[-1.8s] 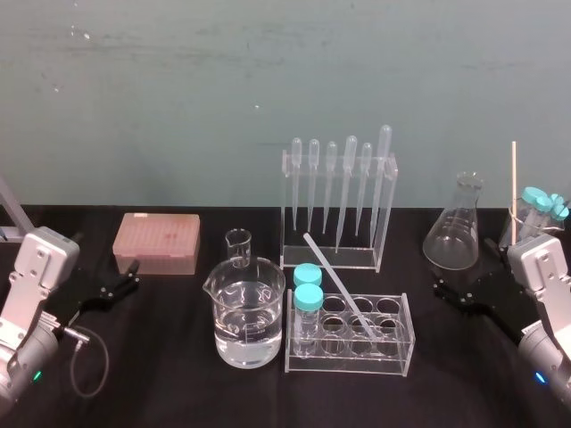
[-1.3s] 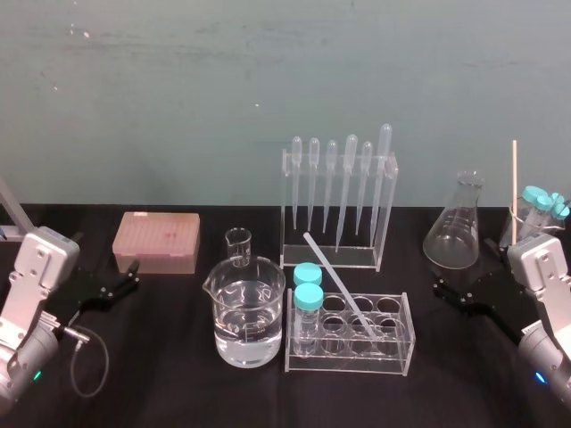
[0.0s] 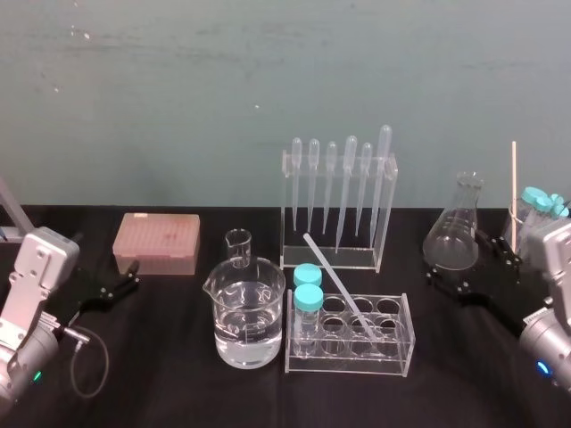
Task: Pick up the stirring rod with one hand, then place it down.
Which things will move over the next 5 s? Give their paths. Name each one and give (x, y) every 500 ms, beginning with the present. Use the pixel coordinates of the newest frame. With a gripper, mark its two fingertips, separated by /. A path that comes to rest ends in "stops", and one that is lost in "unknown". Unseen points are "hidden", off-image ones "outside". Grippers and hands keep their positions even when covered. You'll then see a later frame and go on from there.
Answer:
translucent white stirring rod: (342, 289) (342, 289) (342, 289) (342, 289) (342, 289) (342, 289) (343, 288) (346, 279) (351, 265) (355, 251) (373, 211)
robot's right gripper: (425, 257)/(473, 234) (366, 239)/(404, 218) (303, 254)/(337, 225) (289, 256)/(322, 225) (286, 256)/(319, 226) (286, 254)/(318, 224) (292, 247)/(311, 230) (303, 242)/(307, 238) (310, 231)/(313, 228) (329, 202)/(333, 199) (357, 148)/(361, 145)

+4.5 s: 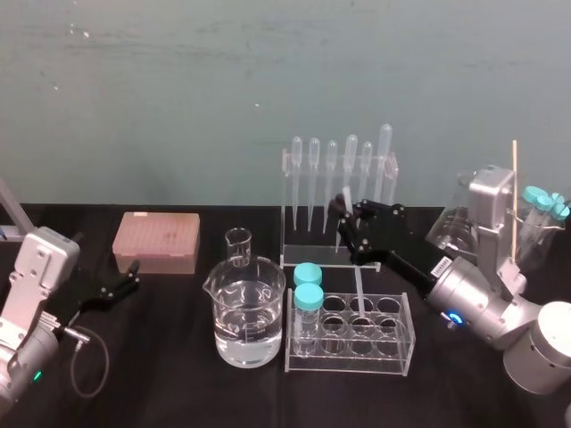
translucent white stirring rod: (355, 251) (373, 211) (387, 180) (387, 185) (386, 191) (385, 194) (384, 196) (383, 199) (382, 201) (381, 203) (376, 216)
robot's right gripper: (329, 202)/(333, 199) (357, 148)/(361, 145) (371, 119)/(375, 116) (369, 128)/(373, 125) (369, 133)/(373, 130) (368, 136)/(372, 133) (365, 138)/(369, 135) (365, 139)/(369, 135) (363, 142)/(367, 139) (362, 146)/(366, 143) (360, 154)/(363, 151)

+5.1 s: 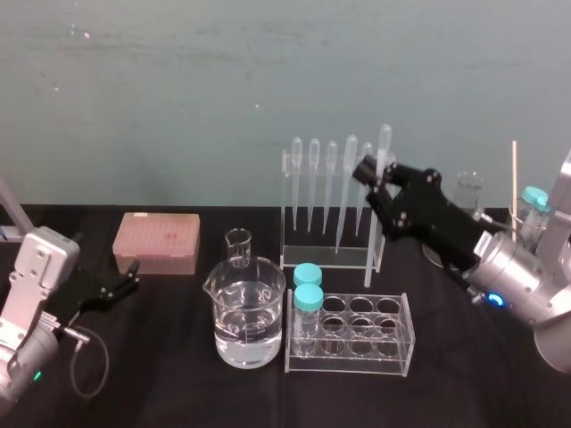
translucent white stirring rod: (375, 218) (365, 241) (357, 243) (357, 256) (357, 265) (356, 272) (356, 276) (352, 279) (353, 273) stops
robot's right gripper: (356, 165)/(360, 161) (344, 194)/(347, 190) (335, 196)/(339, 192) (334, 209)/(337, 205) (334, 220)/(337, 216) (335, 226)/(338, 222) (334, 229)/(337, 226) (330, 231)/(338, 222) (320, 238)/(343, 214) (325, 241)/(360, 210) (383, 253)/(423, 230)

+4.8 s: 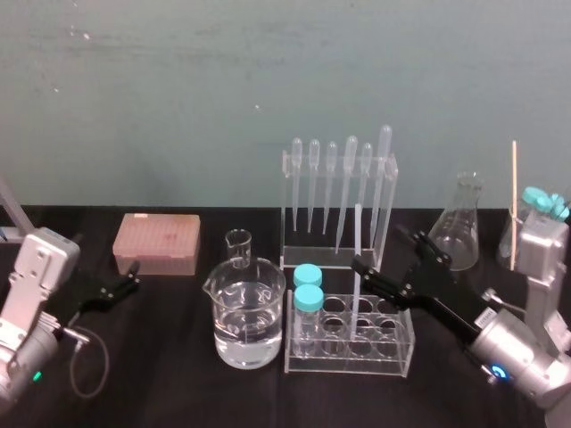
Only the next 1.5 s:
robot's right gripper: (353, 255)/(391, 228) (448, 232)/(497, 222) (469, 238)/(521, 233) (469, 237)/(521, 232)

